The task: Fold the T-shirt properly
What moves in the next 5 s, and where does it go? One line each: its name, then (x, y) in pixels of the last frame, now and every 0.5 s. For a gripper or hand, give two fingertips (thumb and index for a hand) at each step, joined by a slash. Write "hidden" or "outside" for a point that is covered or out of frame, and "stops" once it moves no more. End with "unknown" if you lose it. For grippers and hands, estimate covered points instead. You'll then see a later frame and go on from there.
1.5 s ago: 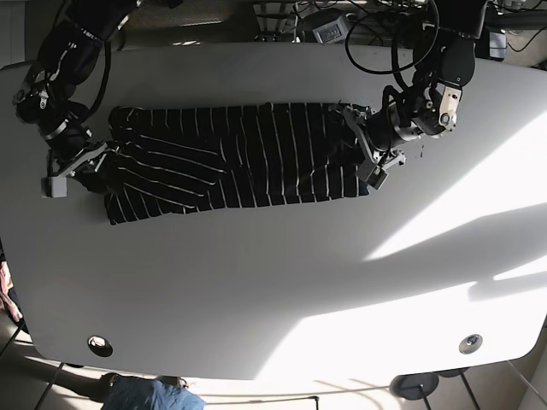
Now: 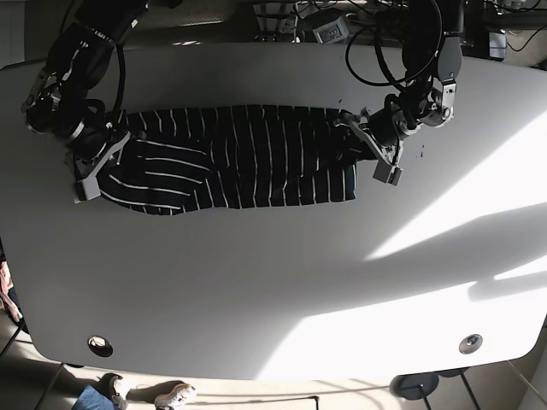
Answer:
navy T-shirt with white stripes: (229, 159) (251, 161) (273, 162) (273, 163) (274, 164) (277, 165) (279, 166) stops
robot's left gripper: (347, 161)/(334, 158) (326, 162)/(312, 159) (326, 162)/(312, 159) (326, 175)/(311, 170) (398, 166)/(382, 160) (405, 165)/(389, 159) (419, 176)/(403, 169) (419, 178)/(402, 171) (447, 200)/(430, 193) (323, 217)/(306, 205) (295, 158)/(280, 145)
robot's right gripper: (137, 181)/(133, 181) (247, 184)/(243, 186) (278, 192)/(272, 195) (319, 168)/(282, 197) (271, 179)/(239, 198) (277, 178)/(250, 188) (315, 159)/(283, 181) (332, 124)/(303, 150) (358, 106)/(336, 148) (226, 217)/(218, 220) (224, 230)/(215, 232)

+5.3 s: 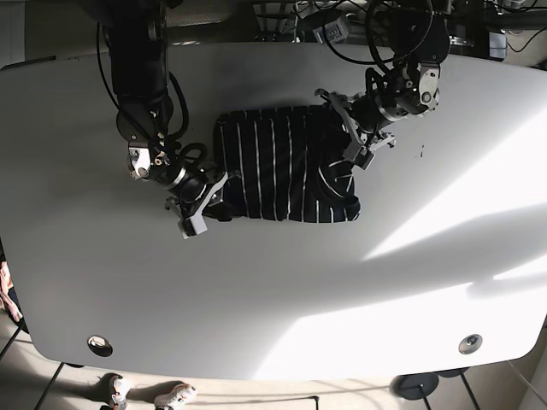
navy T-shirt with white stripes: (286, 164) (286, 164) (293, 175) (299, 185) (308, 191) (316, 196) (321, 199) (392, 185) (512, 157) (533, 146) (533, 146)
robot's left gripper: (333, 149)/(318, 139) (332, 141)/(318, 129) (343, 115)/(329, 105) (369, 201)/(355, 193) (374, 240)/(360, 230) (381, 225)/(366, 213) (351, 236)/(319, 225) (376, 200)/(344, 187) outside/(534, 135) outside/(534, 171) (428, 207)/(397, 195)
robot's right gripper: (235, 215)/(227, 218) (230, 233)/(222, 236) (227, 218)/(219, 221) (224, 176)/(216, 181) (206, 188)/(198, 191) (255, 172)/(248, 177) (253, 176)/(245, 182) (223, 189)/(215, 194) (222, 188)/(214, 193) (225, 196)/(216, 201) (151, 181)/(141, 184)

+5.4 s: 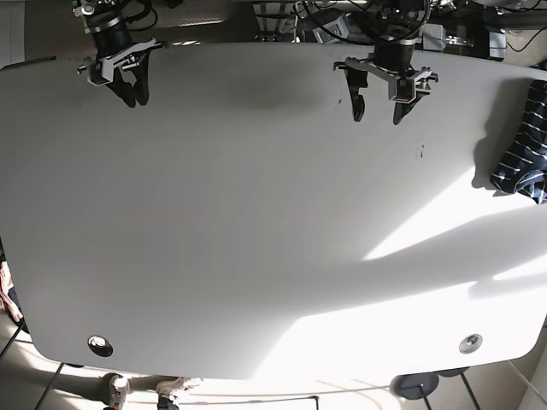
navy T-shirt with white stripes: (533, 146) (533, 146) (533, 146) (533, 146) (533, 146) (533, 146) (534, 351) hidden hidden hidden hidden
plain dark teal T-shirt: hidden hidden hidden (249, 337) (262, 229) (262, 228) (262, 228) (262, 228) (262, 228) (262, 228) (267, 226)
hand on the right: outside outside outside outside outside (544, 161)/(511, 134) (525, 382)/(515, 360) outside outside outside outside
robot's left gripper: (399, 119)/(364, 116) outside outside outside outside outside (424, 24)/(388, 20) (429, 113)/(393, 111) (435, 170)/(390, 171) (434, 176)/(390, 177) (431, 177)/(387, 180)
robot's right gripper: (143, 104)/(134, 106) (146, 9)/(137, 10) outside outside outside outside outside (141, 96)/(131, 98) (156, 158)/(117, 166) (148, 161)/(112, 164) (167, 144)/(165, 145)

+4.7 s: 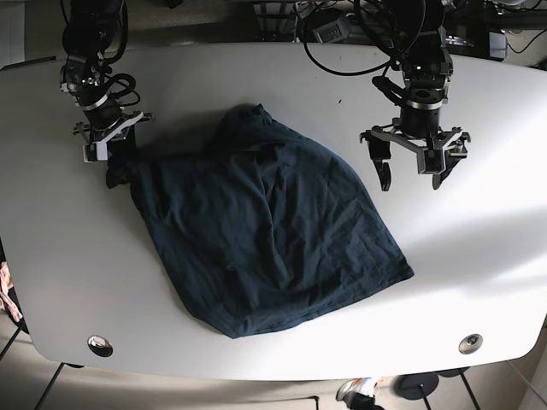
plain dark teal T-shirt: (262, 228) (269, 225) (273, 226) (275, 247) (277, 276) (275, 278) (272, 278) (256, 284) (244, 308) (254, 300) (260, 234)
robot's left gripper: (435, 176)/(390, 177) (434, 169)/(390, 171) (446, 158)/(404, 161) (444, 153)/(401, 155) (449, 222)/(407, 227) (422, 255)/(388, 265) (384, 263)/(352, 272) (355, 254)/(354, 254) (372, 319)/(371, 319) (369, 239)/(368, 239) (371, 165)/(370, 165)
robot's right gripper: (131, 162)/(129, 162) (182, 178)/(179, 180) (195, 262)/(192, 264) (222, 397)/(219, 400) outside outside outside outside outside outside (151, 343)/(148, 345)

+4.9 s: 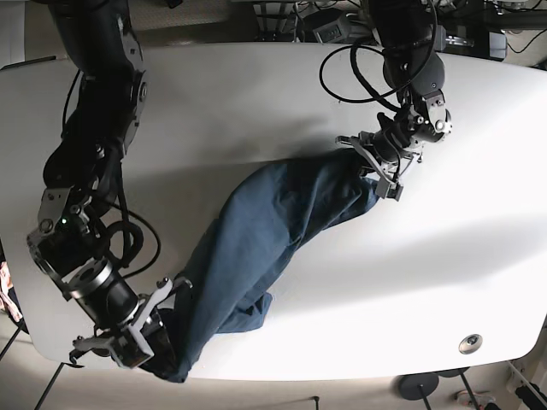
plain dark teal T-shirt: (256, 243) (273, 198) (269, 196) (268, 193) (265, 191) (265, 191) (260, 200) (234, 225) (159, 284) (176, 308) (202, 290)
robot's left gripper: (358, 173)/(357, 173) (410, 146)/(409, 145) (433, 150)/(412, 145) (444, 178)/(414, 170) (439, 169)/(410, 162) (433, 170)/(406, 163) (434, 177)/(407, 170) (436, 180)/(409, 174) (460, 208)/(434, 205) (460, 209)/(433, 206) (433, 213)/(407, 206)
robot's right gripper: (173, 380)/(169, 381) (125, 197)/(123, 197) (119, 163)/(117, 163) (125, 131)/(122, 131) (149, 163)/(104, 171) (155, 205)/(124, 201) (162, 210)/(160, 210) (98, 337)/(96, 338) outside outside outside

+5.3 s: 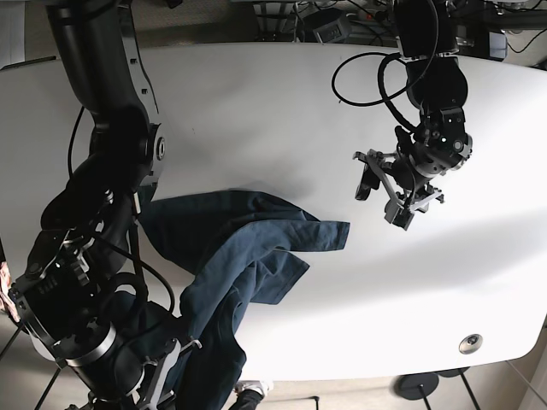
plain dark teal T-shirt: (218, 279) (216, 279) (214, 279) (243, 289) (272, 299) (299, 270) (298, 203) (301, 193) (308, 190) (309, 190) (301, 190)
robot's left gripper: (388, 211)/(363, 199) (377, 237)/(340, 235) (327, 233)/(315, 231) (376, 296)/(374, 296) outside (492, 253)/(490, 253) (476, 136)/(474, 136) (476, 134)/(474, 134) (478, 135)/(476, 134) (464, 137)/(462, 137) (466, 138)/(464, 137)
robot's right gripper: outside outside outside outside outside (125, 283)/(123, 283) (130, 143)/(128, 143) (128, 141)/(126, 141) (159, 142)/(133, 143) (182, 152)/(160, 156) (143, 157)/(140, 157)

